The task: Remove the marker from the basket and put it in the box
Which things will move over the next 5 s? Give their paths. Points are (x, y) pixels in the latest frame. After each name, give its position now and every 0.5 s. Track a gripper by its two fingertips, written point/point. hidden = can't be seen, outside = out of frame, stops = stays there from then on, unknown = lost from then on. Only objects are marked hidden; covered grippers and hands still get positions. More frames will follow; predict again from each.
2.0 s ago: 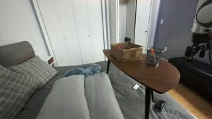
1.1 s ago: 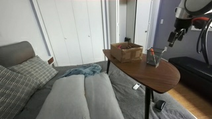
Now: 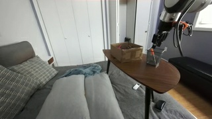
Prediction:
gripper: (158, 46)/(153, 48) (156, 50)/(151, 51) (155, 52)/(151, 53) (155, 54)/(151, 55) (155, 54)/(151, 55) (155, 55)/(152, 55) (155, 55)/(153, 55) (157, 54)/(152, 55) (154, 56)/(153, 56) stops

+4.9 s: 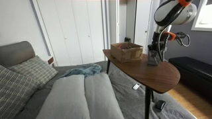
gray marker with orange cap: (153, 57) (155, 52) (157, 42) (151, 39) (148, 51) (151, 64) (153, 76) (154, 77) (154, 79) stops
gripper: (154, 57)/(152, 57) (155, 52)/(154, 52) (156, 41)/(155, 42) (151, 37)/(150, 38) (147, 52)/(147, 52) (152, 69)/(152, 69) (152, 70)/(152, 72) (148, 66)/(147, 68) (142, 64)/(146, 66) (141, 65)/(146, 68) (139, 71)/(145, 74)

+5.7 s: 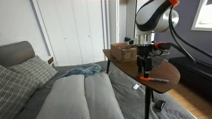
gray marker with orange cap: (154, 80) (154, 80) (154, 80) (154, 80) (154, 80) (154, 79) (152, 75) (145, 58) (138, 37) hidden hidden
gripper: (140, 73)/(146, 78) (141, 70)/(146, 75) (141, 67)/(146, 72) (144, 70)/(148, 76) (145, 74)/(148, 80) (146, 77)/(147, 80) (145, 75)/(145, 76) (138, 56)/(138, 57) (133, 32)/(133, 32) (127, 29)/(126, 29) (124, 27)/(122, 29)

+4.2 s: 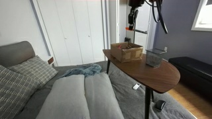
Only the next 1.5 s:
gripper: (131, 29)/(131, 29) (125, 29)/(124, 30) (123, 23)/(120, 26) (130, 18)/(124, 23)

